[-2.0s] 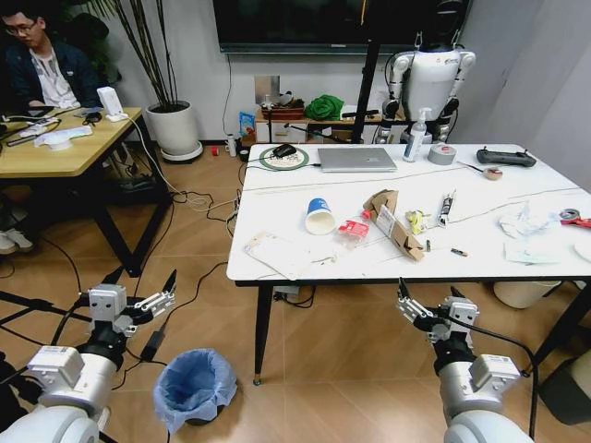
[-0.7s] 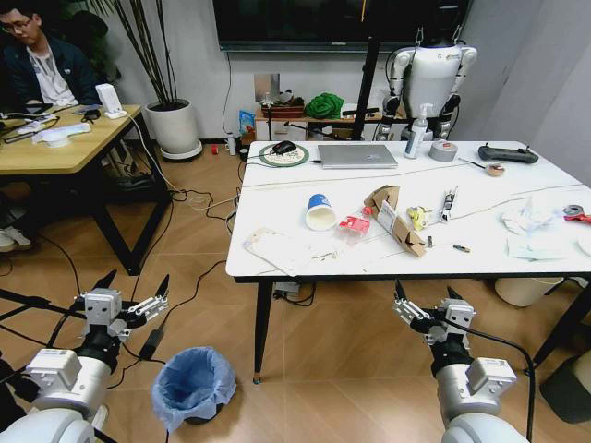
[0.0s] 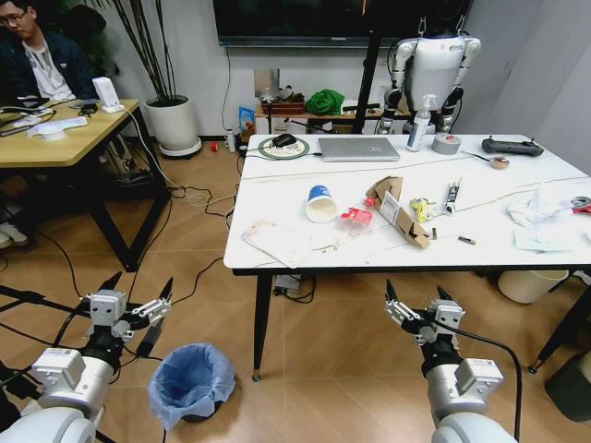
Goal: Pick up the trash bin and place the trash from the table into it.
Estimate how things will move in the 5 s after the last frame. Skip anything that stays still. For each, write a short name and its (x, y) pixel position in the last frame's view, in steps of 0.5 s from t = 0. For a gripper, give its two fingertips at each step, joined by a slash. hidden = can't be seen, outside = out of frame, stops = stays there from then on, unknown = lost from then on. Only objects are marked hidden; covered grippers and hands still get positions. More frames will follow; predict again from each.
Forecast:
trash bin with blue liner: (191, 383) (190, 381) (188, 378) (187, 376) (185, 374) (183, 371) (181, 369) (179, 366) (177, 364) (175, 361) (173, 358)
clear plastic bottle with red label: (353, 221) (355, 215) (356, 209) (357, 201) (359, 194) (361, 186) (363, 177) (365, 170) (367, 160) (368, 152) (369, 143)
robot's right gripper: (434, 288)/(391, 284) (434, 288)/(391, 284) (438, 288)/(394, 285) (435, 290)/(392, 286) (435, 290)/(392, 287) (432, 289)/(389, 287) (431, 289)/(388, 286) (431, 287)/(388, 283) (427, 287)/(385, 283) (426, 289)/(384, 285) (421, 291)/(379, 288)

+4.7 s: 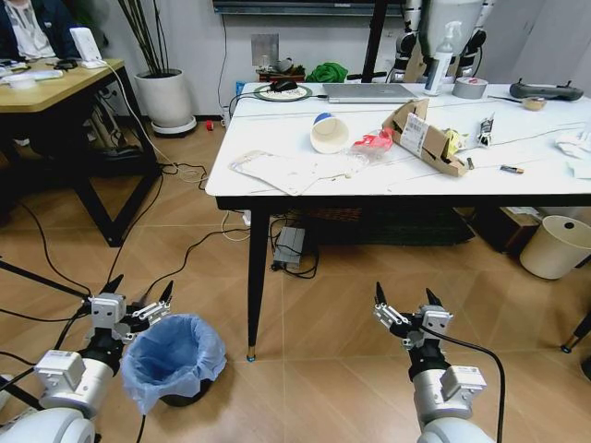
trash bin with blue liner: (174, 360) (172, 357) (170, 355) (168, 352) (167, 348) (165, 345) stops
clear plastic bottle with red label: (368, 149) (370, 139) (372, 129) (374, 118) (377, 107) (379, 95) stops
robot's left gripper: (125, 279)/(170, 283) (125, 278)/(170, 284) (124, 278)/(169, 283) (122, 278)/(168, 284) (125, 280)/(170, 285) (125, 280)/(170, 285) (110, 275)/(156, 278) (98, 305)/(140, 304) (93, 315)/(133, 316) (106, 329)/(142, 328) (102, 326)/(137, 327)
robot's right gripper: (423, 291)/(381, 287) (421, 292)/(379, 288) (421, 289)/(379, 285) (418, 288)/(376, 283) (417, 288)/(374, 283) (415, 289)/(373, 284) (413, 291)/(372, 286) (414, 296)/(374, 290) (401, 303)/(363, 298) (398, 308)/(361, 304) (402, 312)/(365, 308)

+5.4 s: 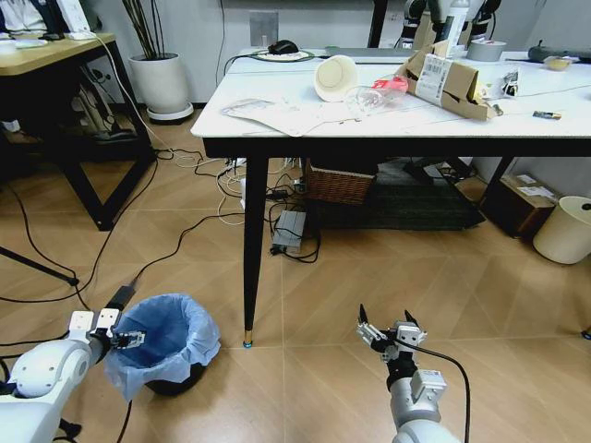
trash bin with blue liner: (163, 344) (163, 344) (169, 344) (193, 344) (217, 343) (242, 347) (267, 358) (287, 367) (283, 368) (280, 370) (278, 371)
clear plastic bottle with red label: (378, 95) (378, 95) (378, 95) (378, 95) (378, 95) (378, 95) (378, 95) (377, 96) (374, 102) (370, 108) (368, 115)
robot's left gripper: (110, 331)/(144, 332) (119, 333)/(137, 333) (135, 334)/(136, 334) (139, 338)/(140, 338) (165, 322)/(165, 322) (213, 321)/(214, 321) (232, 324)/(233, 324) (246, 330)/(247, 330) (237, 335)/(238, 335) stops
robot's right gripper: (402, 312)/(364, 308) (398, 313)/(361, 309) (399, 314)/(361, 310) (401, 314)/(362, 312) (408, 313)/(368, 311) (413, 310)/(372, 308) (416, 308)/(375, 306) (420, 308)/(379, 305) stops

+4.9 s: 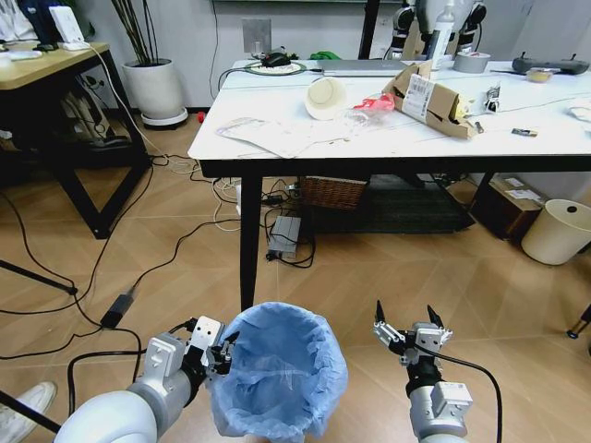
clear plastic bottle with red label: (368, 113) (371, 123) (375, 134) (379, 144) (377, 152) (375, 162) (374, 170) (373, 178) (371, 186) (369, 194) (367, 202)
robot's left gripper: (236, 333)/(237, 334) (236, 333)/(237, 334) (236, 334)/(237, 334) (236, 332)/(237, 333) (236, 333)/(237, 333) (235, 335)/(236, 335) (232, 332)/(233, 332) (228, 330)/(229, 330) (227, 329)/(228, 329) stops
robot's right gripper: (424, 308)/(381, 305) (423, 308)/(381, 305) (422, 309)/(379, 306) (422, 308)/(379, 306) (422, 308)/(380, 306) (424, 307)/(381, 303) (435, 304)/(390, 298) (435, 303)/(391, 297) (443, 299)/(397, 291) stops

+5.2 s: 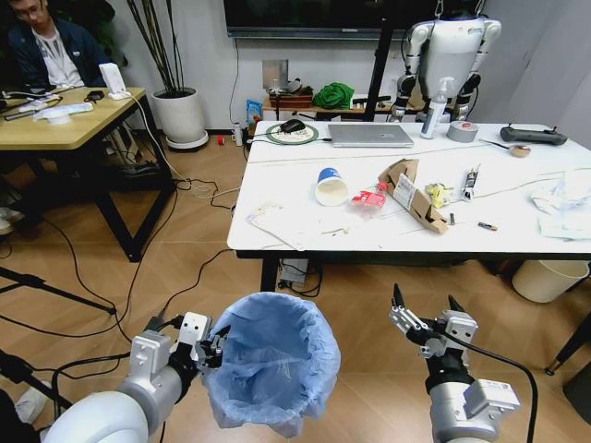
trash bin with blue liner: (272, 363) (272, 364) (272, 366) (270, 368) (268, 369) (266, 371) (264, 372) (263, 369) stops
clear plastic bottle with red label: (366, 205) (364, 211) (363, 218) (362, 224) (360, 230) (360, 229) (359, 229) (357, 230) stops
robot's right gripper: (445, 297)/(399, 289) (445, 298)/(399, 290) (448, 297)/(401, 288) (452, 295)/(405, 286) (457, 290)/(411, 279) (448, 271)/(409, 258) (410, 234)/(382, 219) (369, 234)/(347, 216) (376, 229)/(354, 211) (376, 229)/(355, 211) (367, 228)/(350, 213)

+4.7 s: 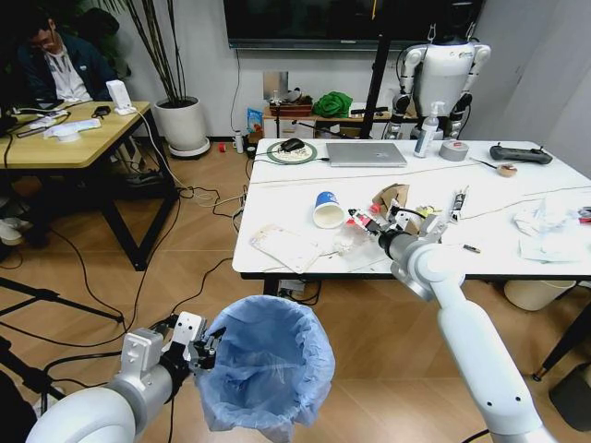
trash bin with blue liner: (265, 365) (265, 365) (265, 365) (265, 361) (266, 357) (272, 360) (282, 364) (283, 365) (279, 366) (273, 367) (267, 364)
clear plastic bottle with red label: (355, 230) (354, 228) (353, 225) (344, 236) (334, 247) (323, 264) (301, 294) (282, 336) (271, 381) (264, 389) (258, 386)
robot's left gripper: (222, 329)/(223, 329) (222, 328)/(223, 328) (222, 328)/(223, 329) (222, 327)/(223, 327) (216, 321)/(218, 321) (229, 338)/(230, 338) (240, 339)/(241, 339) (240, 337)/(240, 337) (238, 338)/(239, 338) (227, 343)/(228, 343) (221, 338)/(222, 338)
robot's right gripper: (372, 231)/(352, 212) (364, 228)/(351, 216) (357, 225)/(355, 223) (374, 211)/(374, 211) (350, 227)/(350, 227) (330, 265)/(330, 265) (305, 286)/(305, 286) (285, 303)/(282, 305) (295, 300)/(272, 310) (345, 240)/(312, 234) (319, 261)/(291, 249)

